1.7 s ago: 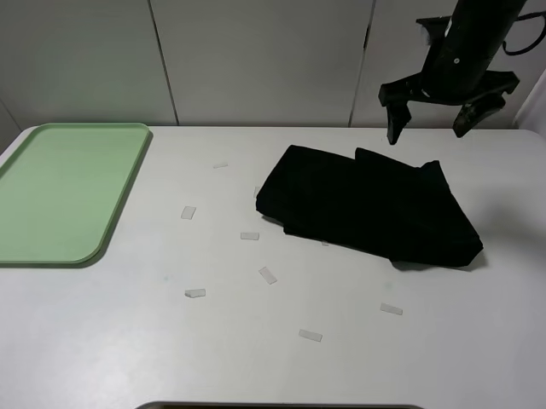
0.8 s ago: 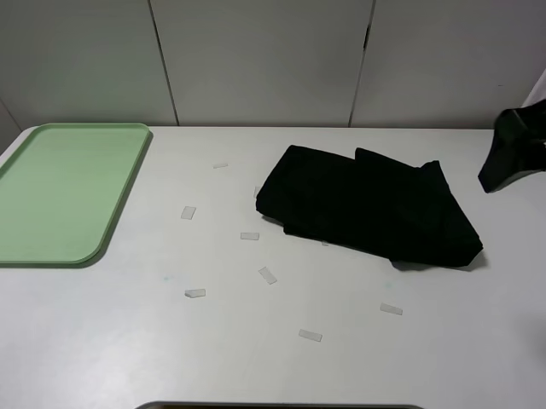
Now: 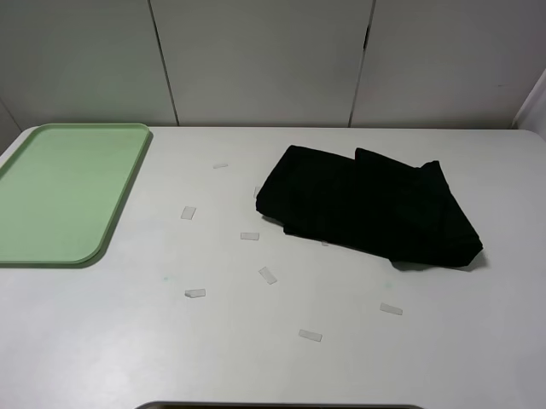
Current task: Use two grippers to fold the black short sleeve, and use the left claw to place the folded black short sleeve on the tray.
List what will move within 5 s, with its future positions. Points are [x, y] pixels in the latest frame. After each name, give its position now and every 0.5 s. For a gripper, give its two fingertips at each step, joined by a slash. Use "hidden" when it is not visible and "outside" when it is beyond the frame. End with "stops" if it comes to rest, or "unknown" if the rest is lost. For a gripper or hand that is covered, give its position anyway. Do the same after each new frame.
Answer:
left gripper: outside outside outside outside outside outside outside outside [167, 157]/[221, 161] [236, 185]/[281, 185] [254, 199]/[300, 199]

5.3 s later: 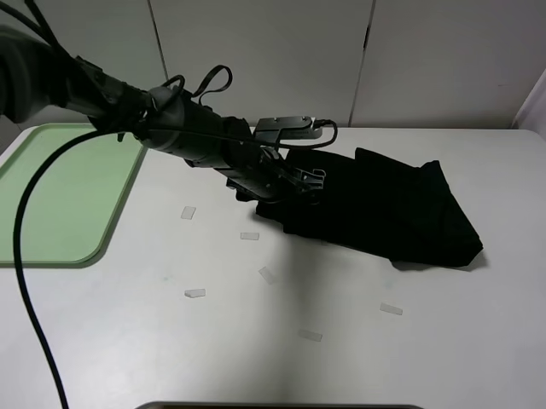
black short sleeve shirt: [372, 207] [377, 209] [379, 210] [354, 210] [281, 210] [227, 215] [243, 232] [278, 252] [299, 260] [318, 253] [336, 247]
left gripper: [264, 207]/[311, 207] [284, 212]/[308, 212] [295, 214]/[303, 214] [274, 201]/[281, 201] [213, 169]/[219, 169] [167, 162]/[174, 163] [198, 190]/[204, 192] [252, 228]/[259, 230] [285, 241]/[292, 244] [317, 237]/[323, 240] [354, 249]/[361, 253]

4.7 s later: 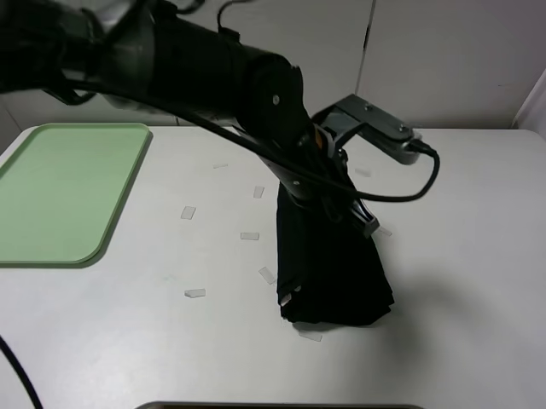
black short sleeve shirt: [331, 250] [340, 245] [343, 242] [344, 240] [344, 239] [344, 239] [348, 246] [351, 255] [351, 261] [351, 265] [351, 267]
left gripper: [336, 238]/[343, 241] [369, 258]/[376, 262] [373, 256]/[398, 271] [367, 236]/[410, 258] [334, 208]/[378, 233] [311, 212]/[349, 238] [330, 236]/[350, 251] [349, 252]/[358, 258] [356, 264]/[366, 270] [331, 248]/[357, 259] [285, 215]/[338, 234]

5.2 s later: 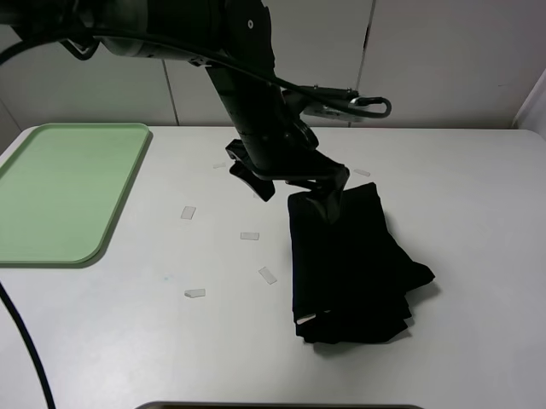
black short sleeve shirt: [351, 268] [351, 268] [350, 268] [347, 267] [316, 253] [248, 223] [173, 203] [115, 190] [78, 182] [58, 173] [54, 176]
left gripper: [266, 201]/[331, 224] [268, 233]/[330, 242] [284, 254]/[338, 263] [293, 259]/[326, 267] [281, 242]/[291, 247] [225, 204]/[234, 208] [153, 179]/[162, 182] [90, 164]/[99, 166] [48, 158]/[57, 159] [24, 155]/[33, 155] [13, 142]/[40, 144]

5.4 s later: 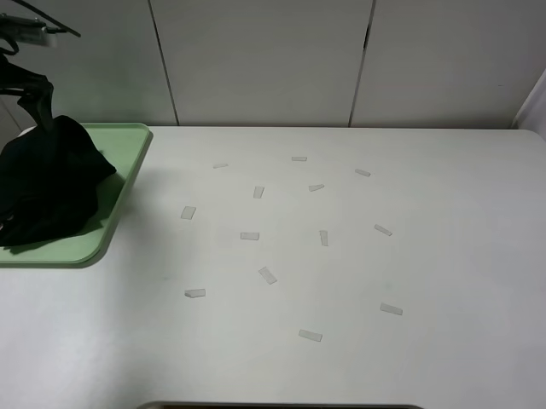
left gripper: [0, 128]/[49, 132] [19, 136]/[81, 141] [49, 169]/[104, 169] [51, 157]/[107, 157] [45, 147]/[100, 148] [12, 142]/[58, 145] outside outside outside outside outside

